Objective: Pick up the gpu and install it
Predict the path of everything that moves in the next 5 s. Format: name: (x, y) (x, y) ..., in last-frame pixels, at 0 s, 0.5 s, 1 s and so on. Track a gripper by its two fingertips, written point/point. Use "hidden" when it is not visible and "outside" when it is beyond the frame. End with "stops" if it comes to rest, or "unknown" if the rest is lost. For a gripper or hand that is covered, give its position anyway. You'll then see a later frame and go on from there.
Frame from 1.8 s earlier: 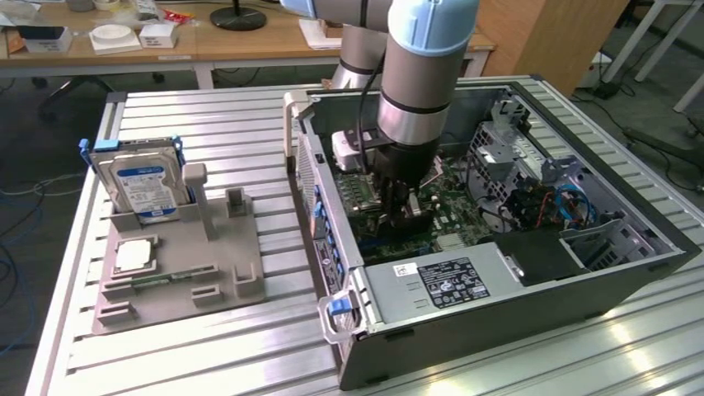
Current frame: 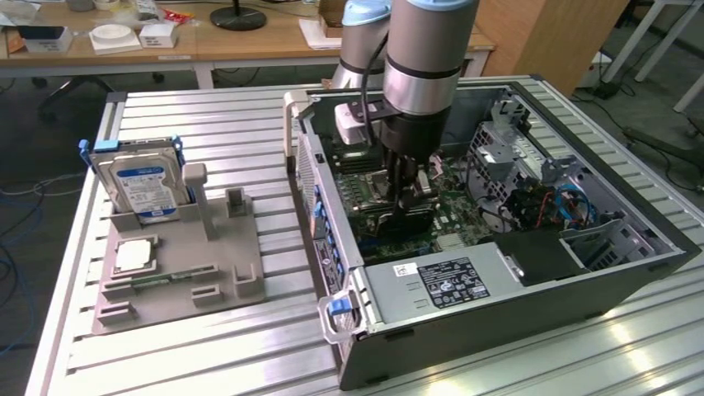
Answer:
gripper: (394, 201)/(400, 213) (396, 205)/(398, 208) (397, 206)/(397, 207) (397, 206)/(397, 207) (397, 206)/(397, 207) (395, 207)/(395, 207) (386, 208)/(386, 209) (377, 209)/(377, 209) (369, 209)/(369, 209) (361, 208)/(361, 208) (352, 207)/(352, 207)

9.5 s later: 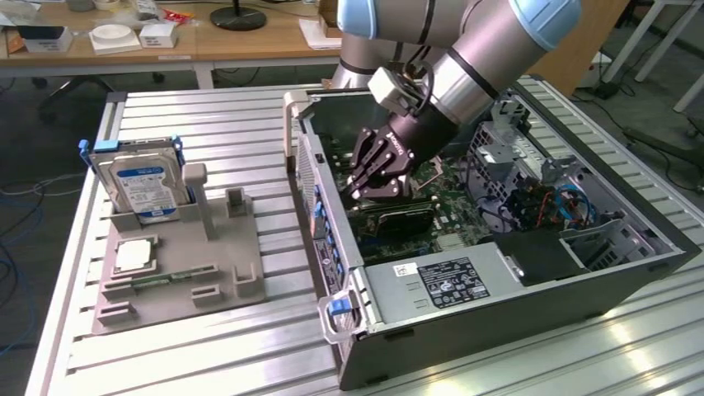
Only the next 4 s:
gripper: (343, 206)/(343, 206) (343, 206)/(343, 206) (342, 207)/(342, 207) (344, 207)/(344, 208) (350, 206)/(350, 206) (353, 207)/(353, 207) (357, 208)/(357, 208) stops

